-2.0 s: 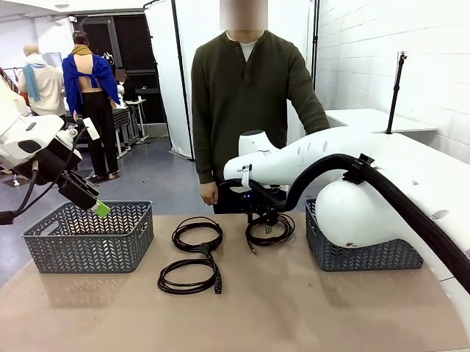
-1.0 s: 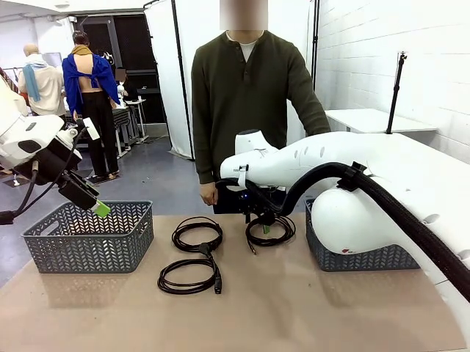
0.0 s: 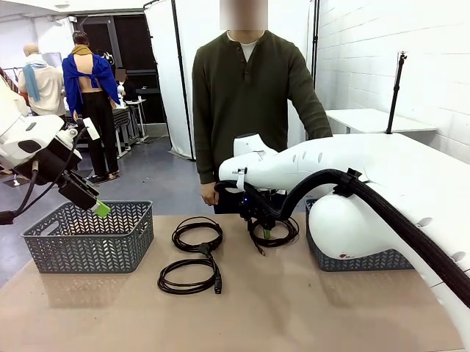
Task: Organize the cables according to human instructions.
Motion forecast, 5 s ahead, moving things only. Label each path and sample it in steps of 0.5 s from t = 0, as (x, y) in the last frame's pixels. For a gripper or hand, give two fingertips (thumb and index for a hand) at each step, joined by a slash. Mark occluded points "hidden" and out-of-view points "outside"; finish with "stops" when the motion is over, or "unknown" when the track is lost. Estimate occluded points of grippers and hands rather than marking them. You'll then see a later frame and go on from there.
coiled black HDMI cable: (274, 232) (276, 234) (273, 237) (271, 230) (269, 218) (274, 206) (274, 203) (272, 202) (273, 189) (299, 177) (329, 177)
hand on the right: outside outside outside outside (303, 195)/(310, 199) (292, 195)/(296, 198) (288, 198)/(292, 200) stops
robot's right gripper: (267, 237)/(252, 229) (261, 235)/(254, 232) (257, 234)/(255, 233) (254, 225)/(251, 224) (249, 216)/(246, 216) (256, 206)/(253, 207) (257, 209)/(254, 210) (256, 208)/(252, 209) (259, 190)/(256, 192) (288, 182)/(286, 183) (319, 185)/(317, 186)

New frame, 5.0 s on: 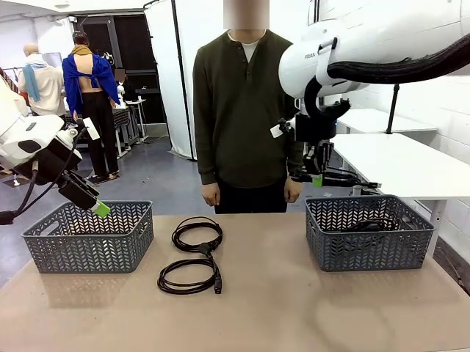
coiled black HDMI cable: (329, 177) (330, 180) (331, 180) (350, 180) (363, 182) (359, 189) (354, 194) (355, 204) (358, 231) (360, 241) (360, 241)
robot's right gripper: (319, 185)/(317, 186) (320, 187)/(319, 189) (322, 187)/(321, 189) (351, 190)/(351, 192) (361, 193)/(361, 196) (358, 202)/(358, 204) (352, 207)/(352, 209) (353, 204)/(353, 208) (356, 198)/(357, 211) (356, 191)/(356, 206) (357, 189)/(357, 204)

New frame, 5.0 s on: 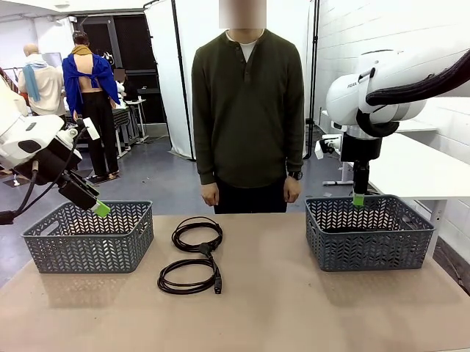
hand on the left: (217, 203)/(213, 205) (218, 204)/(214, 205) (218, 204)/(213, 205) (216, 203)/(212, 205) (212, 204)/(208, 206) (187, 203)/(180, 205) (144, 193)/(126, 198) stops
hand on the right: (285, 200)/(289, 202) (286, 200)/(290, 202) (285, 200)/(290, 203) (284, 201)/(288, 203) (284, 201)/(288, 203) (286, 201)/(290, 203) (293, 200)/(297, 203) (309, 198)/(314, 200) (314, 197)/(320, 199) (302, 200)/(307, 202) (283, 205)/(287, 207)
robot's left gripper: (106, 214)/(96, 198) (106, 214)/(96, 198) (106, 214)/(96, 198) (106, 214)/(96, 198) (106, 214)/(96, 198) (106, 214)/(96, 198) (106, 214)/(96, 198) (106, 214)/(96, 198) (106, 214)/(96, 198) (106, 214)/(96, 198) (124, 216)/(110, 203)
robot's right gripper: (357, 189)/(357, 204) (350, 183)/(346, 198) (322, 189)/(312, 205) (307, 208)/(297, 226) stops

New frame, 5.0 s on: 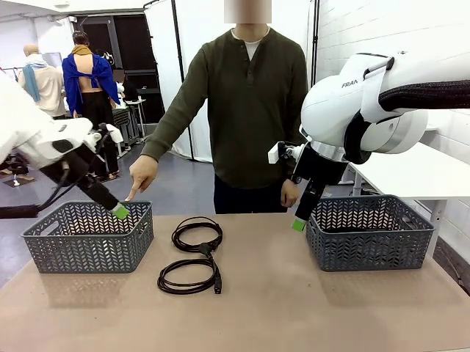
robot's left gripper: (124, 216)/(110, 203) (164, 217)/(143, 207) (175, 220)/(153, 210) (175, 220)/(153, 210) (187, 227)/(159, 221) (213, 234)/(182, 237) (218, 244)/(186, 248) (218, 243)/(186, 247) (219, 244)/(185, 251) (227, 257)/(193, 265) (224, 261)/(192, 269)

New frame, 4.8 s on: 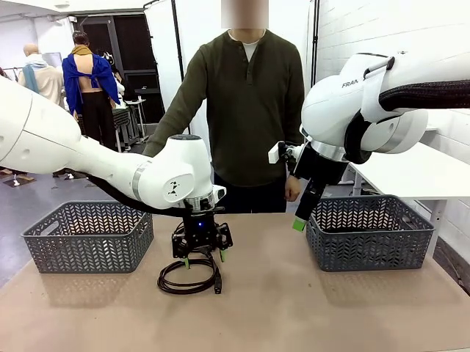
coiled black power cord: (191, 274) (191, 274) (191, 274) (191, 274) (191, 274) (191, 274) (191, 274) (188, 275) (183, 279) (178, 275) (171, 261)
hand on the left: (142, 191)/(126, 200) (142, 191)/(126, 200) (142, 191)/(126, 200) (142, 191)/(126, 200) (142, 191)/(126, 200) (142, 191)/(126, 200) (142, 191)/(126, 200) (142, 191)/(126, 200) (142, 191)/(126, 200) (146, 192)/(132, 200) (158, 193)/(147, 198)
robot's left gripper: (225, 261)/(192, 269) (224, 262)/(192, 269) (224, 262)/(191, 270) (225, 268)/(193, 276) (226, 270)/(194, 278) (226, 273)/(194, 280) (225, 276)/(193, 283) (221, 280)/(198, 285) (213, 281)/(204, 283) (212, 281)/(205, 283) (214, 273)/(207, 274)

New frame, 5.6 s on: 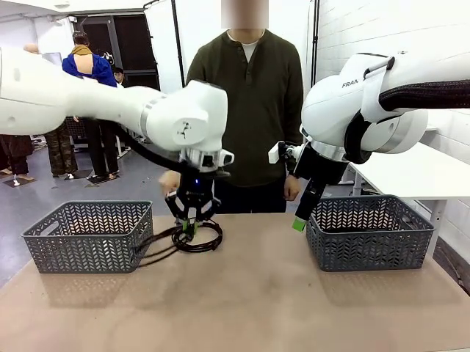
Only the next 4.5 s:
coiled black power cord: (162, 244) (146, 213) (124, 205) (122, 207) (123, 208) (114, 203) (93, 196) (83, 200) (84, 208) (84, 210)
hand on the left: (173, 194)/(165, 196) (206, 198)/(201, 199) (213, 201)/(208, 203) stops
robot's left gripper: (196, 234)/(188, 233) (179, 202)/(172, 200) (151, 192)/(144, 191) (150, 196)/(143, 195) (150, 196)/(143, 194) (141, 190)/(134, 189) (121, 184)/(114, 183) (107, 188)/(100, 187) (108, 196)/(101, 195) (108, 197)/(101, 196)

